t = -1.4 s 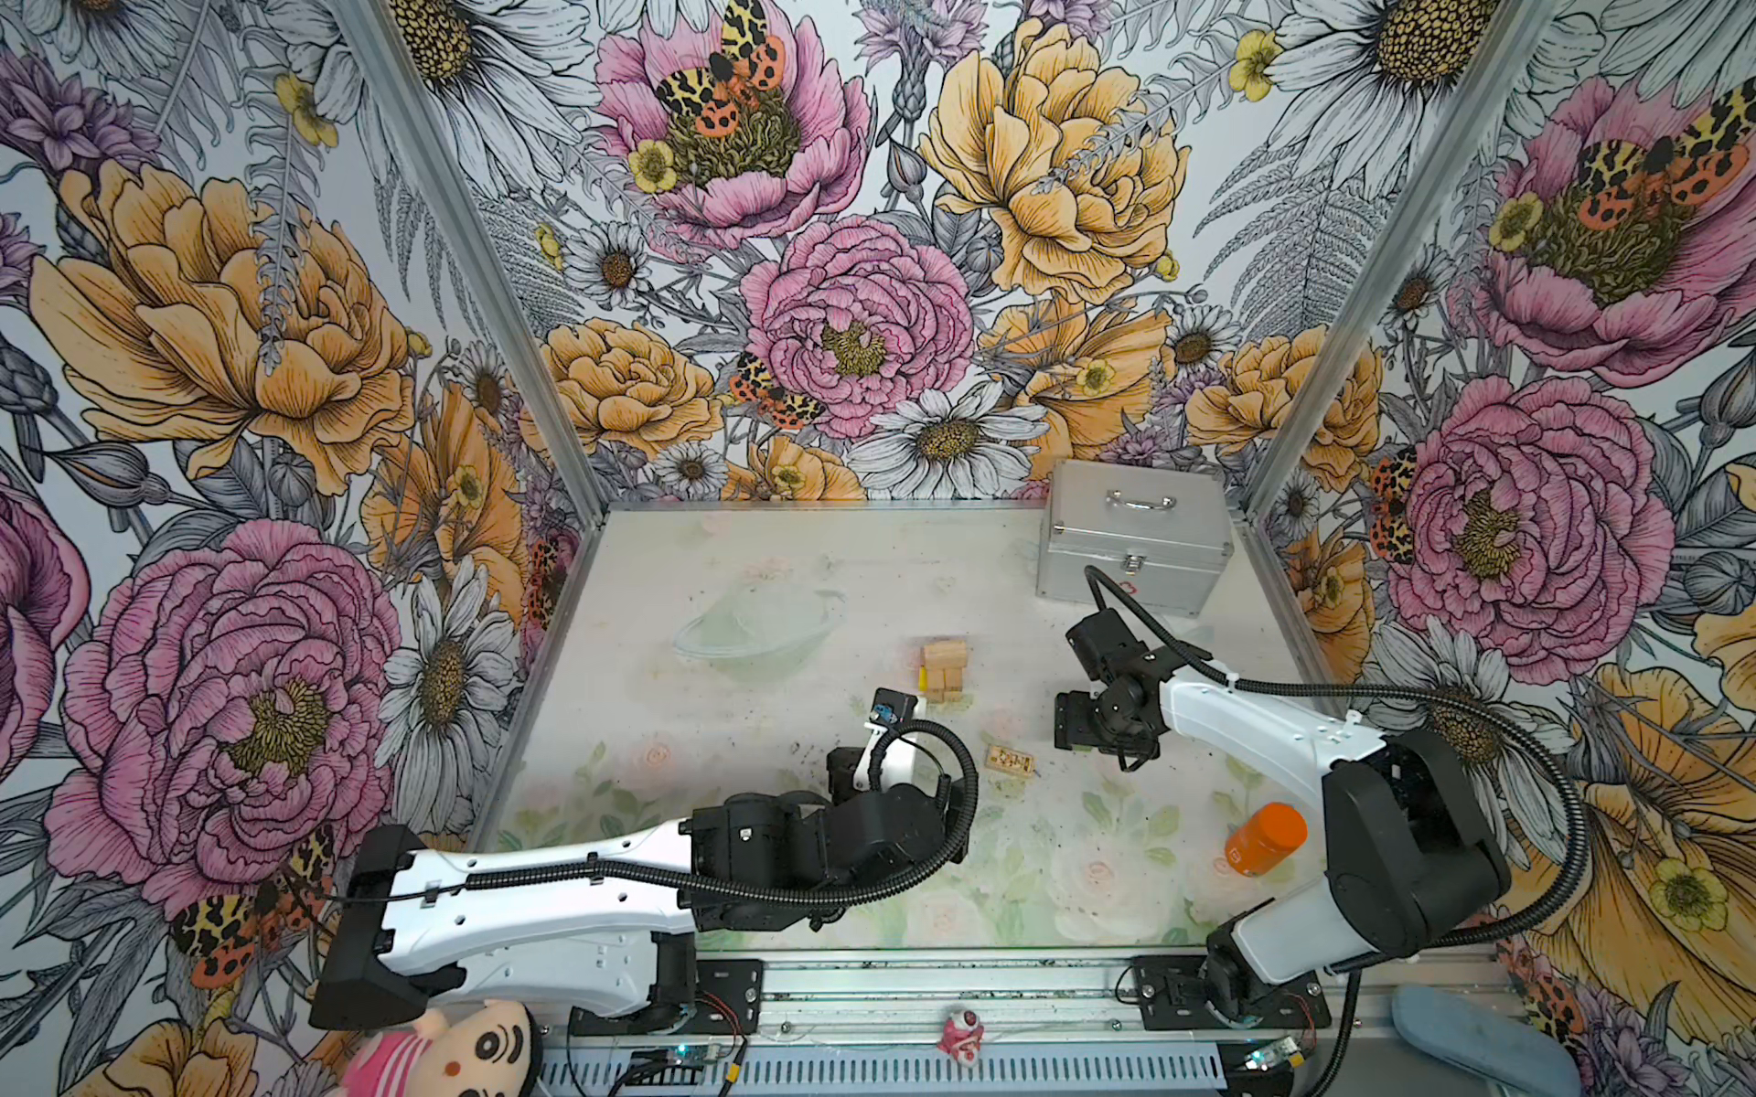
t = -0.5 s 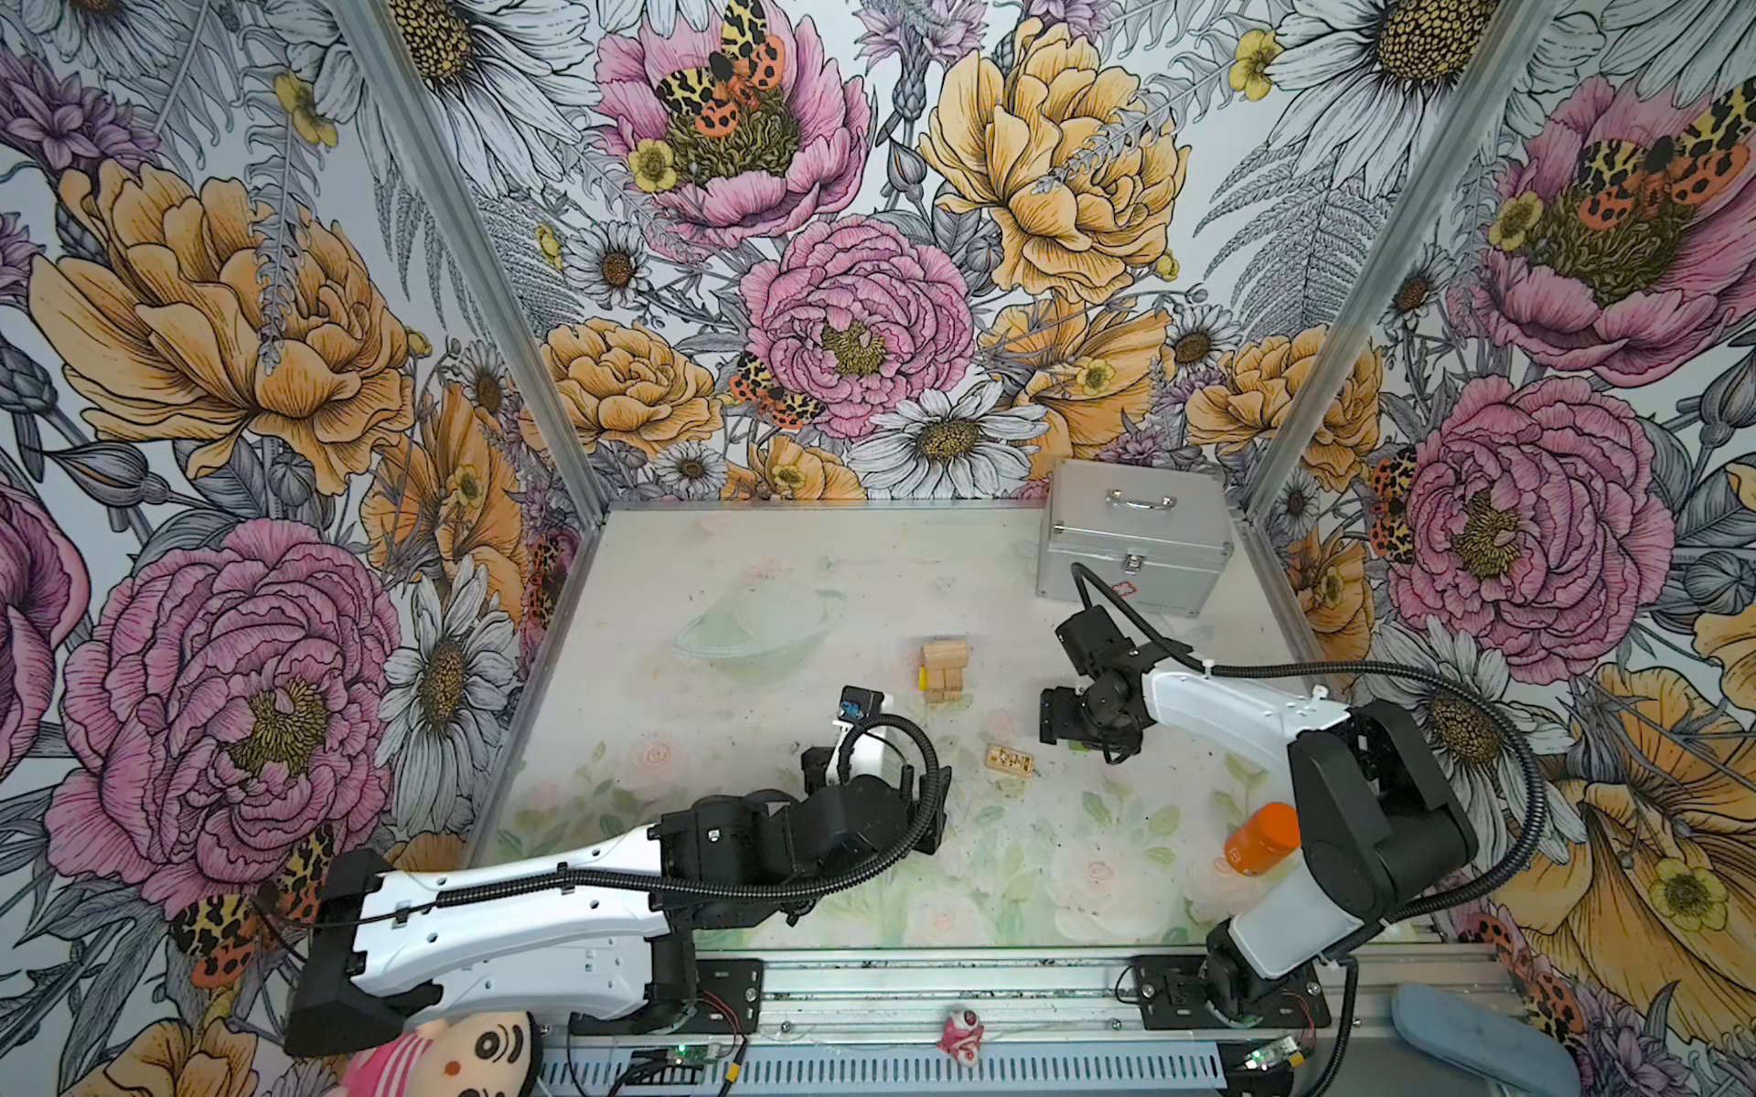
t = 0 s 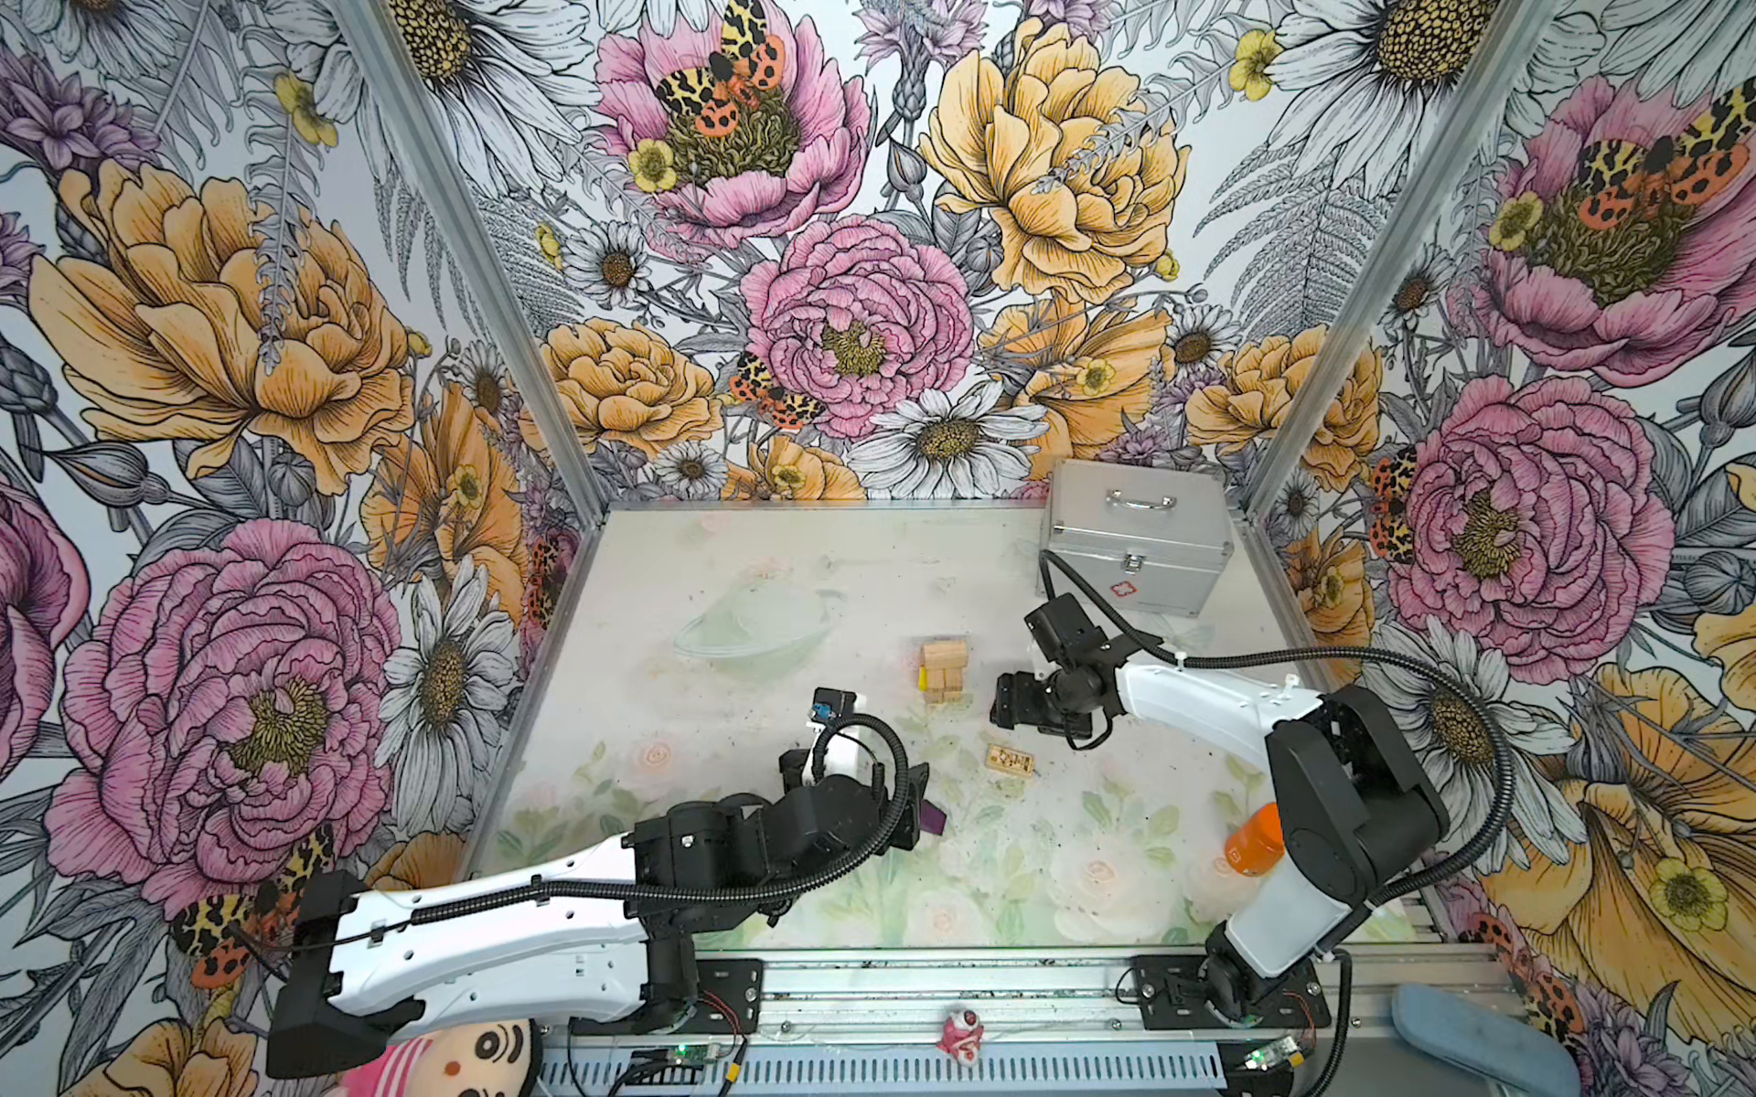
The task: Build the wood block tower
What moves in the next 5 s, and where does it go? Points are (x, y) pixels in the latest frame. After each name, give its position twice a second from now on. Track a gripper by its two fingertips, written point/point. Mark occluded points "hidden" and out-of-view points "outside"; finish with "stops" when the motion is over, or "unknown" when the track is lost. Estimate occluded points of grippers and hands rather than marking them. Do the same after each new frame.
green block: hidden hidden hidden (1048, 713) (1046, 713) (1045, 713) (1045, 713) (1045, 713) (1045, 713) (1043, 703) (1009, 676)
left gripper: (790, 754)/(927, 765) (787, 750)/(923, 762) (784, 746)/(920, 759) (780, 742)/(914, 755) (769, 735)/(901, 746) (765, 732)/(897, 743) (765, 732)/(897, 742) (765, 732)/(897, 740) (764, 732)/(895, 739) (756, 736)/(890, 740) (748, 745)/(882, 747)
right gripper: (996, 721)/(1051, 730) (1003, 712)/(1061, 727) (1010, 704)/(1070, 724) (1015, 697)/(1078, 721) (1013, 699)/(1074, 719) (1014, 699)/(1072, 719) (1015, 699)/(1069, 719) (1015, 701)/(1067, 719) (1019, 704)/(1065, 717) (1021, 696)/(1067, 709) (986, 674)/(1036, 685)

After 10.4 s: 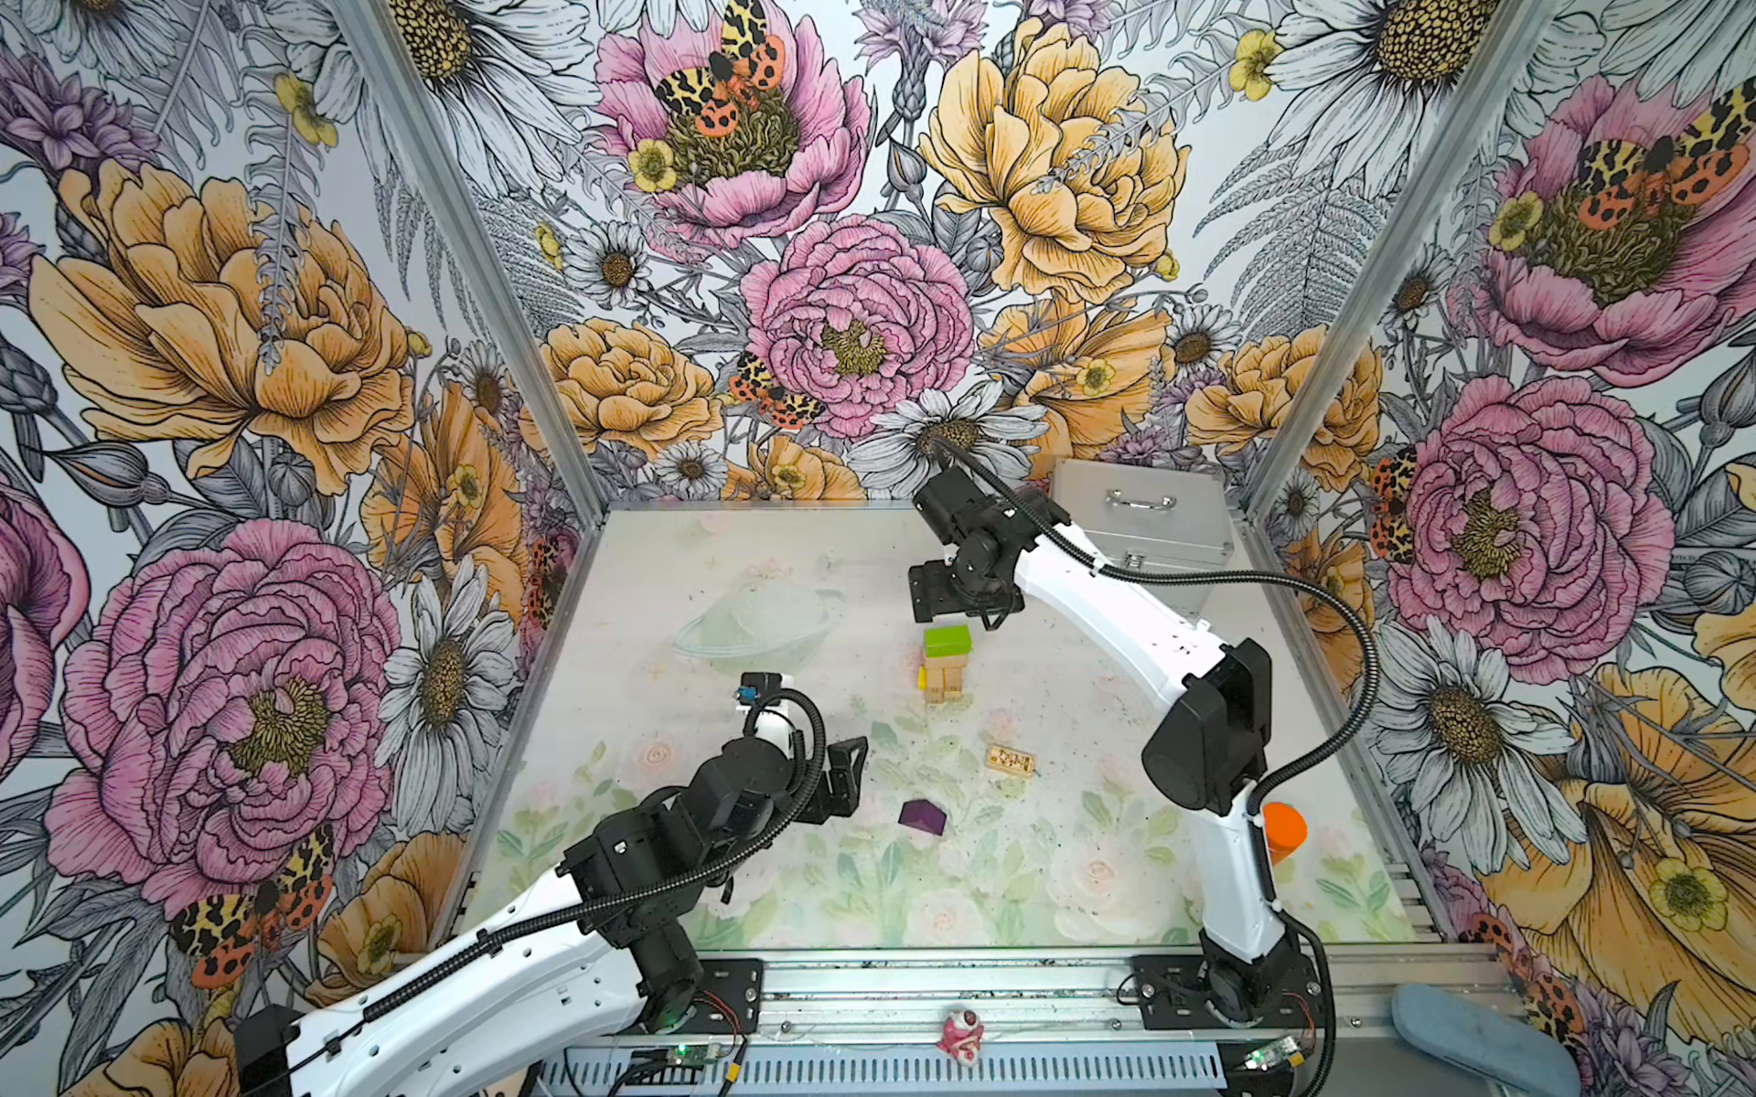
left gripper: (730, 743)/(867, 738) (807, 757)/(947, 787) (862, 778)/(1003, 821) (886, 787)/(1021, 845) (842, 754)/(966, 804) (790, 767)/(930, 788) (778, 765)/(918, 778) (771, 763)/(910, 773) (756, 765)/(894, 771) stops
right gripper: (919, 617)/(991, 623) (991, 666)/(1037, 661) (1051, 740)/(1082, 734) (1073, 779)/(1097, 773) (1067, 779)/(1095, 776) (1028, 757)/(1068, 762) (1008, 750)/(1058, 764) (987, 757)/(1041, 770) (971, 754)/(1035, 780) stops

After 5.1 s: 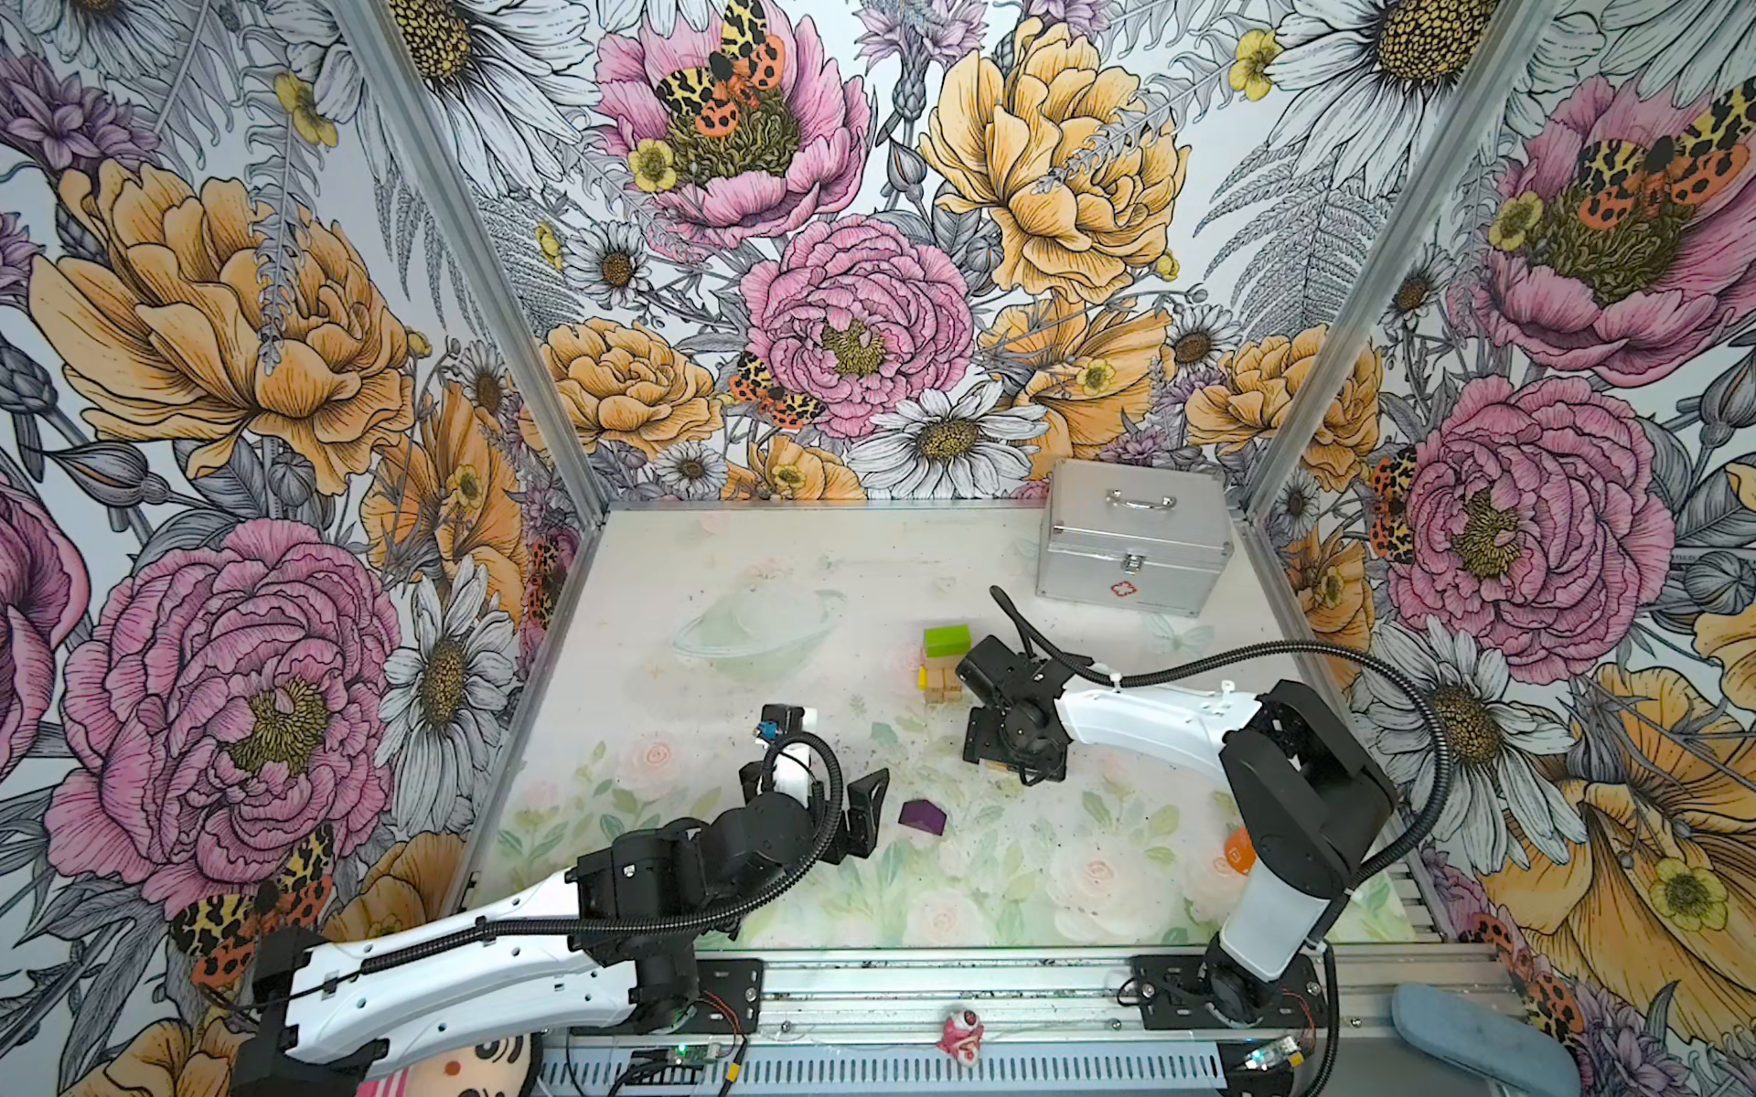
patterned wooden block: (1010, 760) (1010, 760) (1010, 760) (1010, 760) hidden hidden hidden hidden hidden (954, 631) (951, 631)
right gripper: (966, 757)/(1029, 782) (971, 759)/(1029, 782) (975, 761)/(1032, 782) (979, 765)/(1032, 782) (985, 761)/(1034, 774) (984, 707)/(1033, 714) (969, 649)/(1019, 654) (944, 630)/(996, 636) (934, 629)/(989, 634) stops

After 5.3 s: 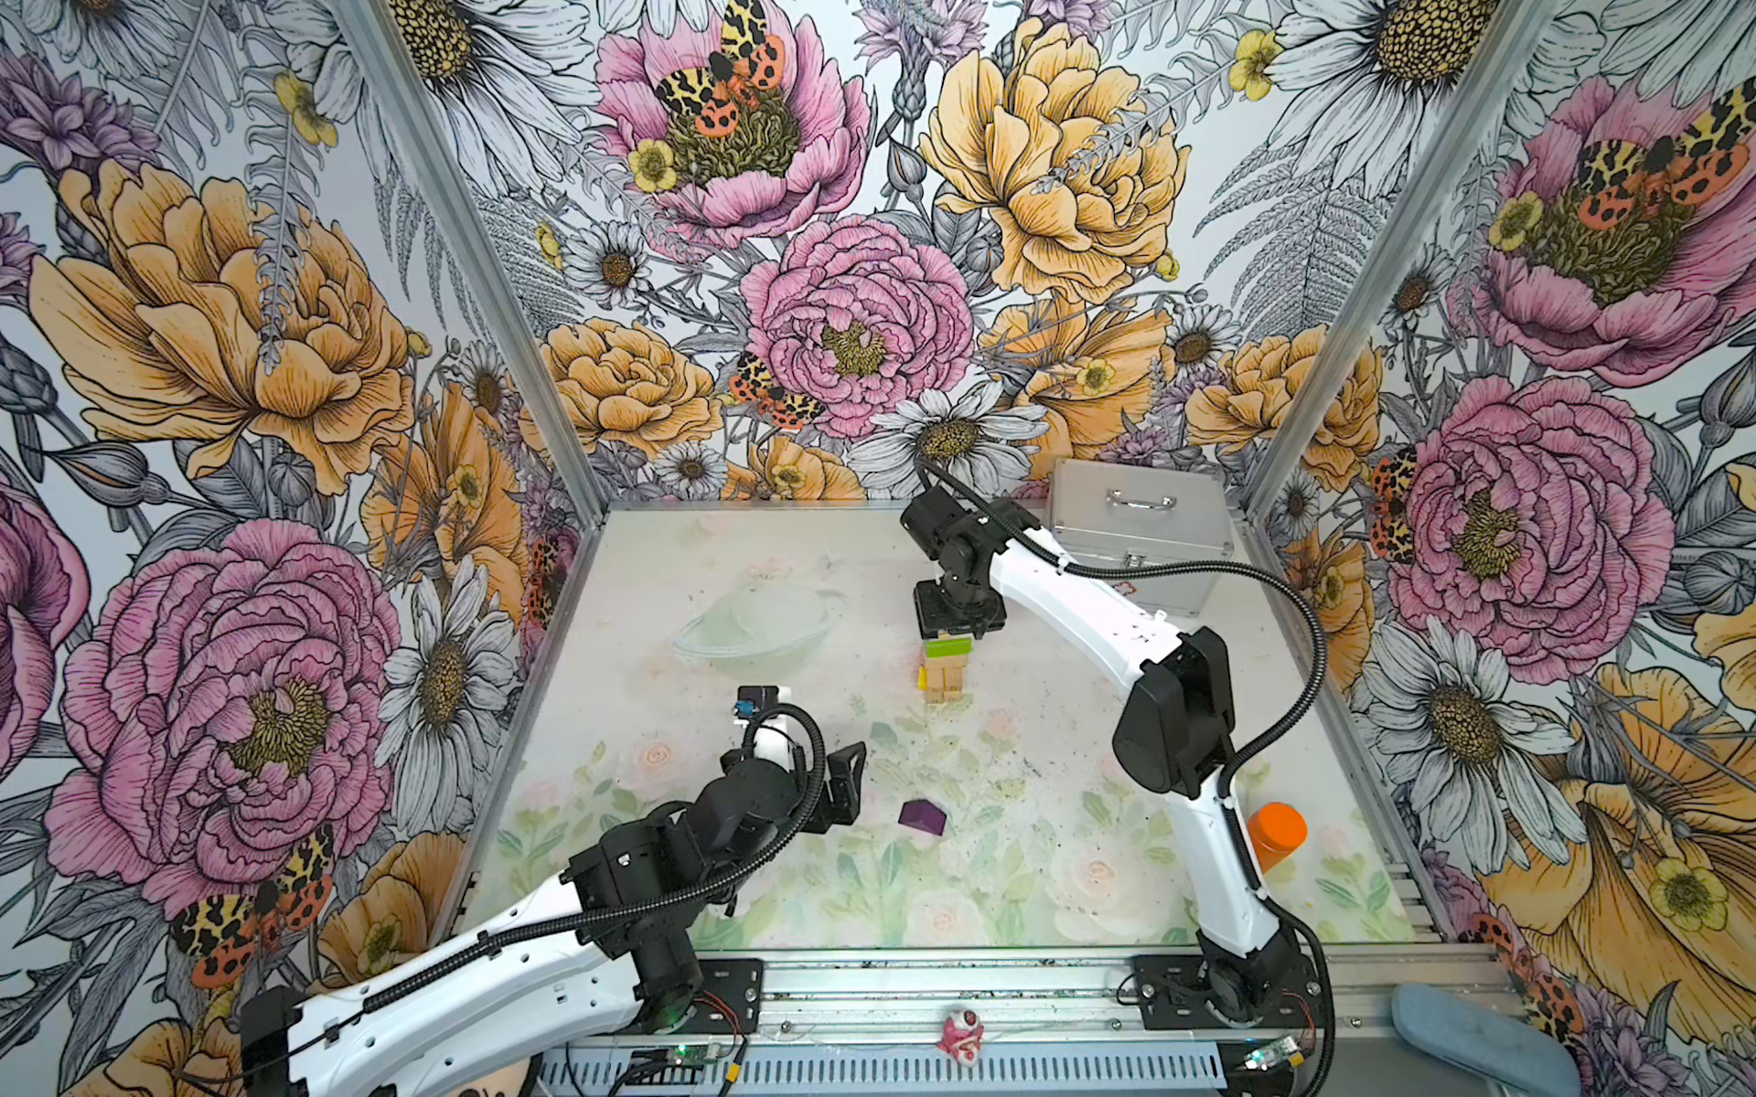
left gripper: (727, 754)/(864, 743) (732, 754)/(867, 746) (730, 754)/(867, 743) (730, 752)/(864, 741) (730, 754)/(864, 746) (727, 754)/(862, 743) (735, 772)/(872, 769) (802, 817)/(934, 842) (794, 833)/(928, 853) (741, 822)/(881, 827) (697, 817)/(842, 812)
right gripper: (925, 634)/(977, 634) (925, 634)/(977, 634) (925, 634)/(977, 634) (925, 634)/(977, 634) (917, 636)/(979, 634) (919, 616)/(985, 618) (973, 660)/(1023, 655) (1049, 764)/(1077, 756) (1043, 827)/(1068, 819) (979, 853)/(1013, 845) (895, 853)/(941, 842)

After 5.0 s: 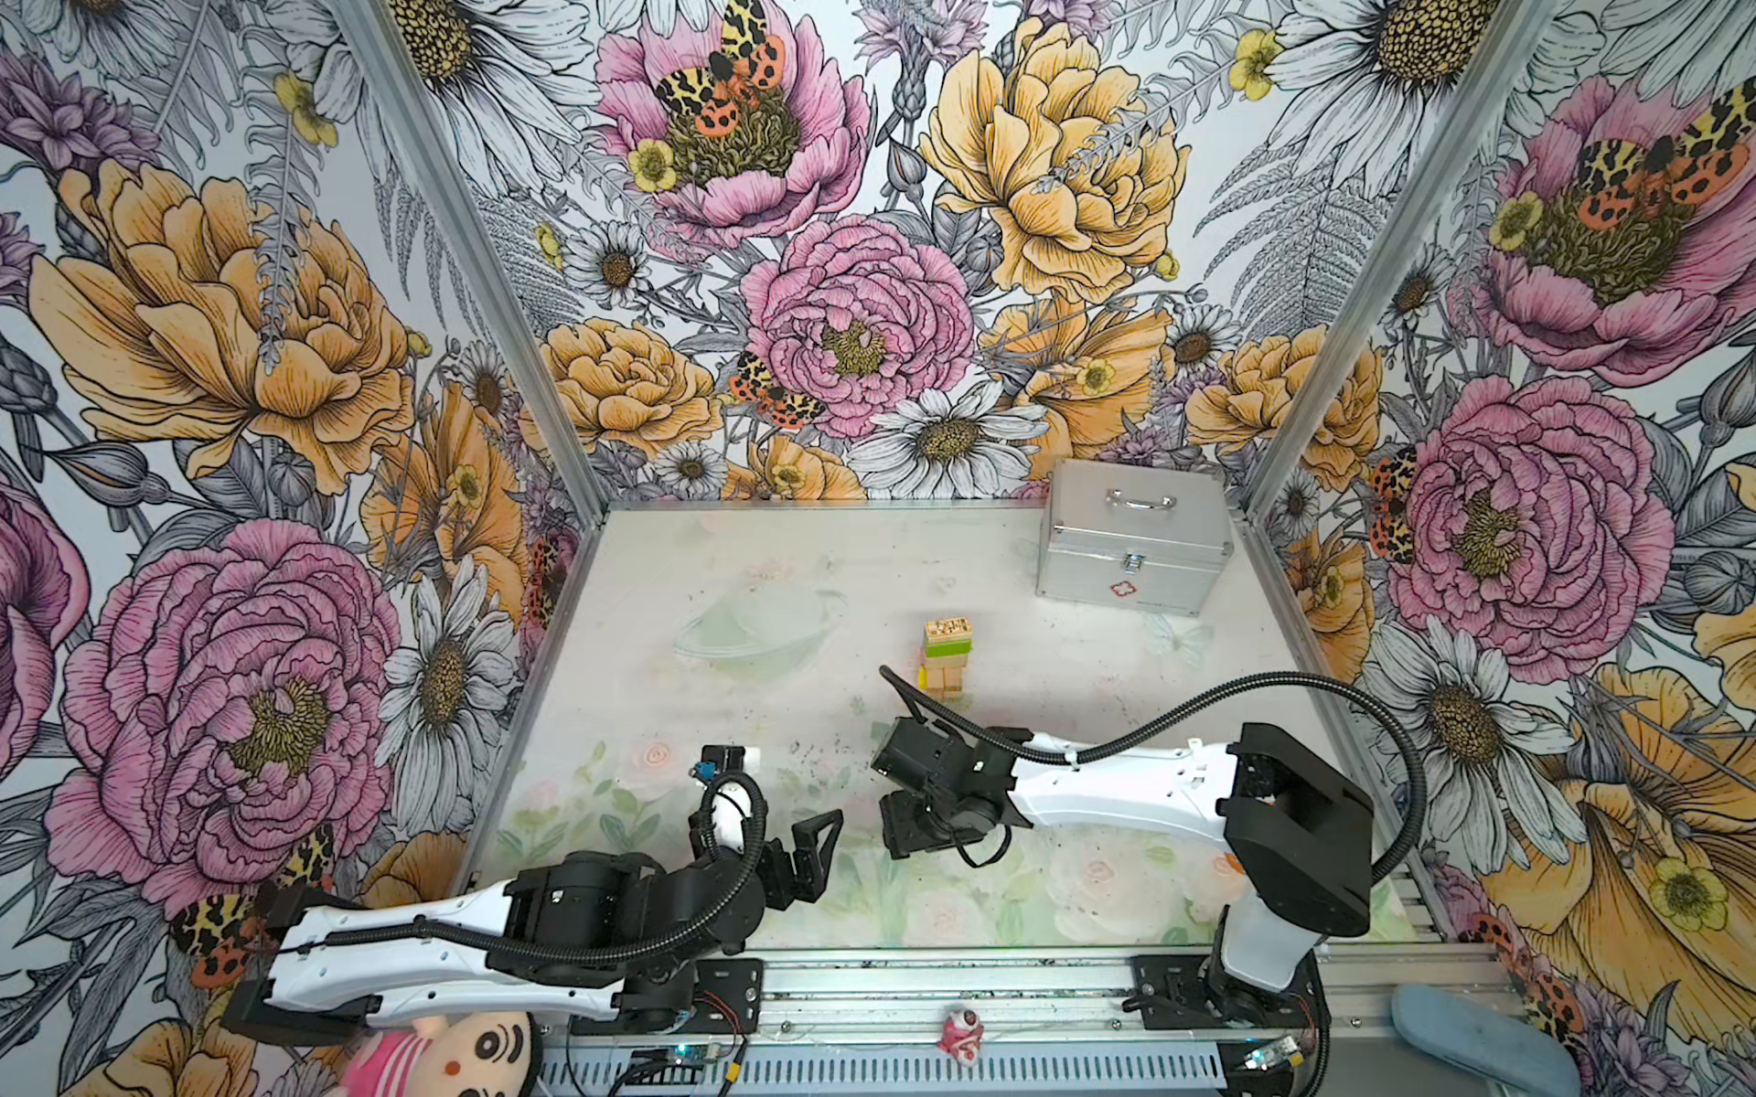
left gripper: (697, 817)/(842, 812) (683, 815)/(826, 809) (678, 811)/(820, 800) stops
right gripper: (895, 853)/(941, 842) (873, 850)/(925, 836) (910, 820)/(956, 810) (907, 811)/(955, 800) (883, 800)/(944, 793) (891, 789)/(957, 787) (910, 799)/(970, 791) (917, 805)/(974, 795) (918, 801)/(972, 795) (919, 798)/(971, 795) (945, 798)/(997, 792)

